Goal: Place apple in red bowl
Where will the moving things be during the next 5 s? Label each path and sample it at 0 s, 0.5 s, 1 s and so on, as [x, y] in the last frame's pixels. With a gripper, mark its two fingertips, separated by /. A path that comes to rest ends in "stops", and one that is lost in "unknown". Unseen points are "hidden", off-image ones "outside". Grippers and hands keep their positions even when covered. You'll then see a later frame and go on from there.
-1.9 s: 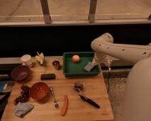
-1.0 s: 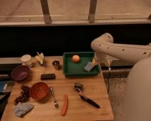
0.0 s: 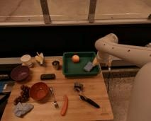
robot's right gripper: [94, 66]/[108, 65] [91, 62]/[103, 61] [81, 59]/[93, 56] [79, 58]/[91, 55] [82, 60]/[93, 56] [77, 60]/[87, 56] [73, 59]/[83, 54] [73, 59]/[83, 55] [73, 59]/[83, 56] [73, 60]/[83, 58] [71, 60]/[80, 58]

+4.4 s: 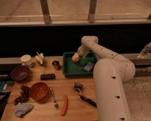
apple: [76, 59] [76, 59] [76, 59] [75, 59] [74, 58] [72, 57] [70, 56] [69, 57] [63, 61] [58, 64] [53, 67]
robot's right gripper: [73, 60]/[82, 57] [72, 60]/[81, 58] [71, 60]/[78, 58] [74, 59]/[76, 59] [77, 56]/[77, 56] [78, 56]/[78, 56] [70, 56]/[71, 56] [70, 56]/[71, 56] [61, 60]/[62, 60] [52, 66]/[53, 66] [53, 66]/[53, 66]

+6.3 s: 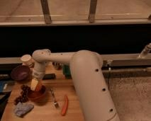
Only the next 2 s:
apple: [38, 86] [38, 87] [38, 88] [38, 92] [38, 95]
red bowl: [37, 93] [36, 96] stops
robot's right gripper: [36, 87]/[36, 86] [34, 91]/[38, 84] [31, 94]/[38, 84] [31, 95]/[37, 85] [32, 89]/[39, 77]

